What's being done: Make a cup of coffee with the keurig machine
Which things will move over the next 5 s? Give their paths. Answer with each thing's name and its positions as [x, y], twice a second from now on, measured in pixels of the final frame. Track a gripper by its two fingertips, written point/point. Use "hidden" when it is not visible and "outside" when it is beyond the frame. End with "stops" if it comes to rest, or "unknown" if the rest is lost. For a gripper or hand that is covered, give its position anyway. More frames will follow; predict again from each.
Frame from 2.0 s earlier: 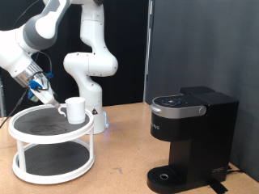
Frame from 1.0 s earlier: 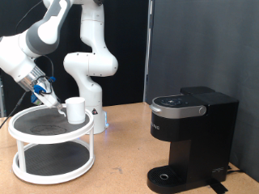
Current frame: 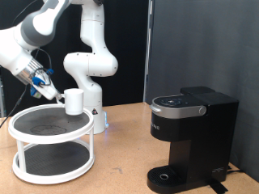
white mug: [73, 101] [72, 91] [94, 101] [113, 107] [123, 116] [126, 130] [138, 138] [149, 147] [159, 152] [161, 157] [159, 165]
gripper: [60, 97]/[60, 97] [59, 88]/[59, 88] [79, 96]/[79, 96] [101, 102]/[101, 102] [109, 106]/[109, 106] [109, 125]/[109, 125] [119, 136]/[119, 136] [134, 141]/[134, 141] [146, 143]/[146, 143] [148, 147]/[148, 147] [150, 149]/[150, 150]

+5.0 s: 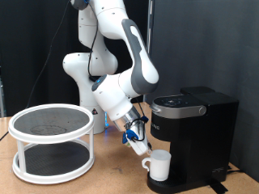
gripper: [150, 149]/[150, 150] [144, 142]/[147, 151] [130, 129]/[136, 139] [127, 121]/[134, 131] [130, 103]/[139, 107] [132, 85]/[141, 86] [133, 74]/[142, 75] [137, 74]/[147, 74] [135, 73]/[147, 74] [140, 67]/[155, 70] [146, 62]/[162, 68]

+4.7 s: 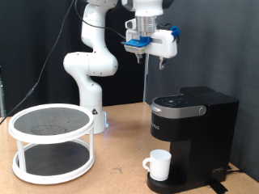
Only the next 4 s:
gripper: [143, 64]/[158, 68] [148, 63]/[165, 70] [156, 68]/[175, 75] [163, 80]/[178, 88] [171, 90]/[173, 91] [172, 94]/[172, 94] [169, 96]/[169, 96] [165, 99]/[165, 99] [164, 99]/[164, 99]

